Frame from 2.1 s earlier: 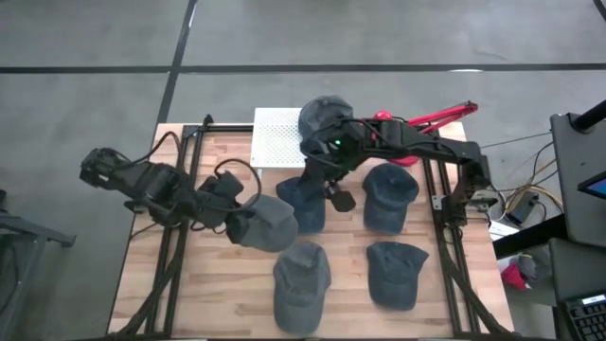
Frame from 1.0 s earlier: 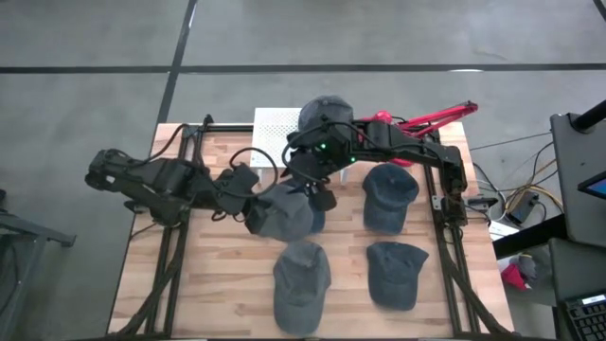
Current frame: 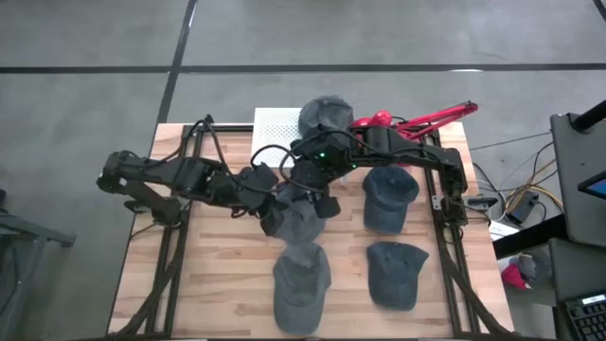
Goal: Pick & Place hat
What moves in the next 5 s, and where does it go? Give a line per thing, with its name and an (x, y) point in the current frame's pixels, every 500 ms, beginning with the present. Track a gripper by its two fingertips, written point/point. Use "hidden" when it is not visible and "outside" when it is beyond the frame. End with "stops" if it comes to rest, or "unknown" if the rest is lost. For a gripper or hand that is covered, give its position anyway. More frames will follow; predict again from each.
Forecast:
gray baseball cap: (297, 214) (300, 209) (302, 209) (302, 208) (306, 205) (322, 180) (328, 155) (337, 136) (334, 126) stops
robot's left gripper: (285, 203)/(286, 204) (287, 197)/(288, 198) (291, 197)/(292, 199) (293, 195)/(296, 200) (286, 183)/(294, 196) (276, 169)/(285, 185) (271, 175)/(280, 192) (268, 179)/(276, 196) (266, 180)/(274, 197) (265, 172)/(272, 190) (256, 177)/(261, 193)
robot's right gripper: (293, 200)/(288, 186) (300, 208)/(294, 194) (300, 208)/(295, 198) (300, 202)/(299, 202) (309, 198)/(309, 198) (330, 164)/(330, 164) (341, 133)/(341, 133) (359, 107)/(359, 107) (351, 99)/(351, 99) (352, 104)/(352, 104) (347, 102)/(347, 102)

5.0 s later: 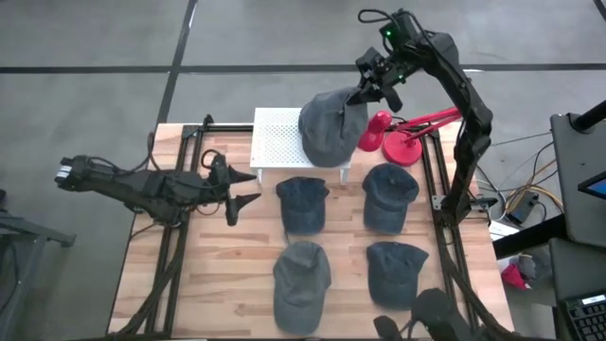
robot's left gripper: (256, 177)/(261, 193) (256, 179)/(261, 195) (256, 179)/(261, 195) (256, 179)/(261, 195) (259, 182)/(264, 198) (264, 185)/(269, 200) stops
robot's right gripper: (347, 102)/(347, 102) (342, 101)/(342, 101) (339, 96)/(339, 96) (334, 97)/(334, 97) (331, 99)/(331, 97) (332, 100)/(332, 95) (337, 100)/(337, 92) (341, 92)/(341, 83) (336, 95)/(335, 85) (326, 90)/(326, 82) (323, 96)/(323, 90)

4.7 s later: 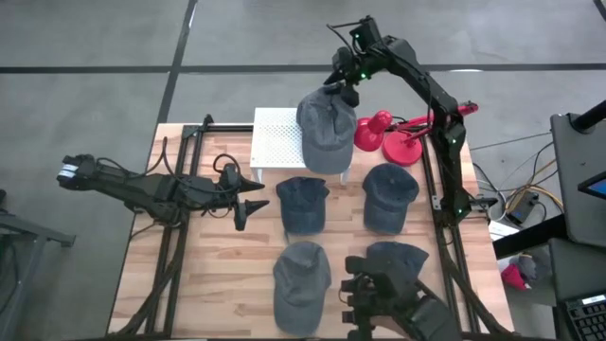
robot's left gripper: (265, 186)/(269, 201) (265, 186)/(269, 201) (265, 186)/(270, 201) (265, 187)/(270, 202) (265, 187)/(270, 203) (266, 188)/(269, 204) (266, 196)/(269, 213) (267, 209)/(266, 226) (259, 220)/(255, 237) (249, 219)/(245, 236) (248, 220)/(244, 236)
robot's right gripper: (324, 93)/(324, 86) (322, 98)/(323, 93) (325, 99)/(325, 93) (326, 102)/(327, 94) (328, 96)/(328, 86) (336, 100)/(335, 86) (348, 155)/(340, 141) (350, 209)/(343, 196) (337, 236)/(335, 225) (329, 245)/(330, 235) (322, 248)/(326, 238)

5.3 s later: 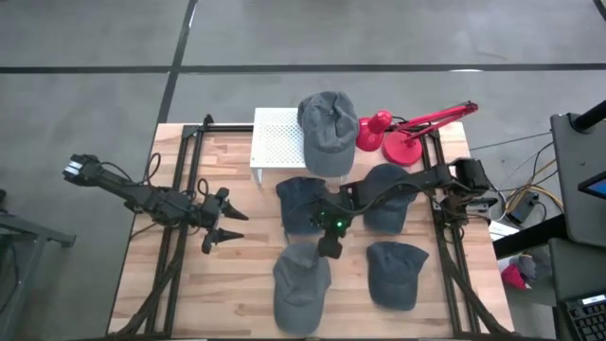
gray baseball cap: (301, 287) (301, 287) (302, 284) (303, 281) (304, 278) (307, 270) (311, 259) (319, 237) (327, 214) (333, 188) (334, 155)
robot's right gripper: (319, 256)/(323, 243) (317, 262)/(322, 249) (316, 254)/(321, 240) (317, 257)/(322, 243) (320, 253)/(323, 246) (324, 250)/(324, 249) (326, 241)/(326, 241) (329, 233)/(329, 233) (342, 213)/(342, 213) (357, 165)/(357, 165) (352, 126)/(352, 126)

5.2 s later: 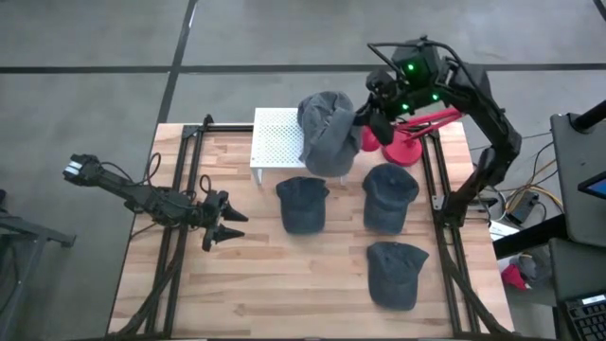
gray baseball cap: (334, 142) (334, 143) (334, 144) (335, 134) (333, 132) (330, 128) (332, 122) (333, 121) (333, 124) stops
robot's right gripper: (348, 123)/(348, 123) (350, 118)/(350, 118) (350, 119)/(350, 119) (352, 110)/(352, 110) (345, 103)/(345, 103) (339, 101)/(339, 101) (342, 93)/(342, 93) (348, 91)/(348, 91) (347, 93)/(347, 93) (338, 94)/(342, 88) (331, 93)/(336, 85)

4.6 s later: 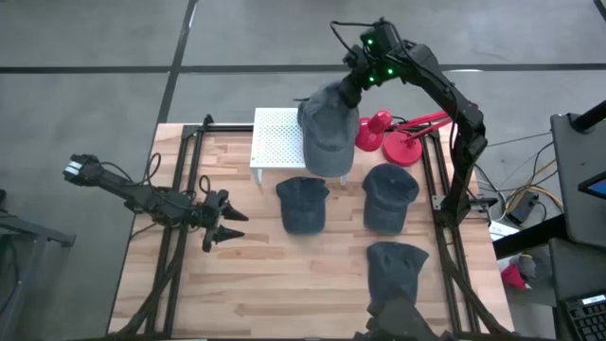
robot's right gripper: (336, 90)/(340, 84) (329, 94)/(334, 87) (329, 96)/(333, 88) (335, 91)/(341, 82) (349, 105)/(353, 94) (364, 125)/(366, 113) (366, 143)/(367, 131) (377, 175)/(378, 163) (394, 202)/(397, 192) (406, 188)/(414, 179) (409, 190)/(418, 184)

